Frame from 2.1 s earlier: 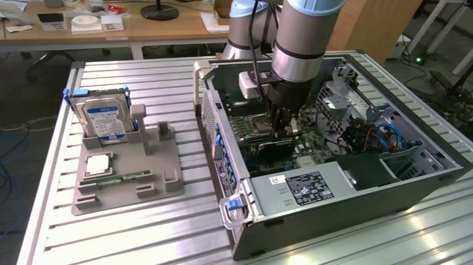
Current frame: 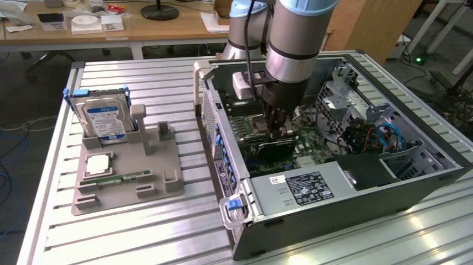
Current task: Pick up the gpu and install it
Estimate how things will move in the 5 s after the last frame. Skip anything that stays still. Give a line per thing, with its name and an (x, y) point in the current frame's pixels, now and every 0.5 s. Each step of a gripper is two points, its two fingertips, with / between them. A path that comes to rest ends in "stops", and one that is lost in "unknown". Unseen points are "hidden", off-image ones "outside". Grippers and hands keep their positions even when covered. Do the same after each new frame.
gripper: (271, 141)/(271, 141) (268, 141)/(268, 141) (267, 140)/(267, 140) (266, 139)/(266, 139) (265, 138)/(265, 138) (261, 139)/(261, 139) (257, 140)/(257, 140) (256, 140)/(256, 140) (253, 140)/(253, 140) (249, 140)/(249, 140) (247, 140)/(247, 140)

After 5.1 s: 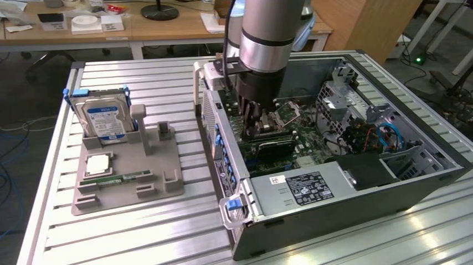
gripper: (247, 139)/(247, 139) (245, 137)/(245, 137) (240, 138)/(240, 138) (238, 138)/(238, 138) (236, 137)/(236, 137) (236, 138)/(236, 138) (239, 139)/(239, 139) (244, 140)/(244, 140) stops

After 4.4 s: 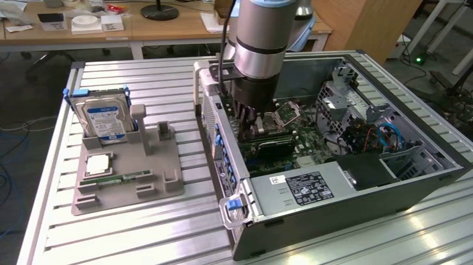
gripper: (243, 142)/(243, 142) (244, 139)/(244, 139) (244, 135)/(244, 135) (241, 134)/(241, 134) (238, 135)/(238, 135) (237, 134)/(237, 134) (236, 134)/(236, 134) (235, 135)/(235, 135) (234, 136)/(234, 136) (234, 137)/(234, 137) (236, 139)/(236, 139)

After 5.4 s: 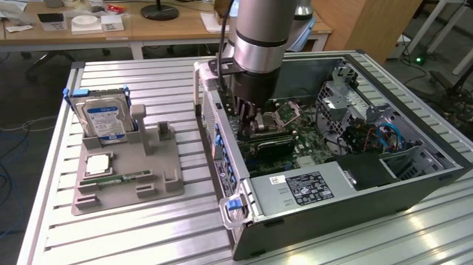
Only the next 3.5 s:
gripper: (242, 139)/(242, 139) (247, 139)/(247, 139) (252, 139)/(252, 139) (256, 139)/(256, 139) (256, 139)/(256, 139) (259, 139)/(259, 139) (258, 144)/(258, 144) (258, 145)/(258, 145)

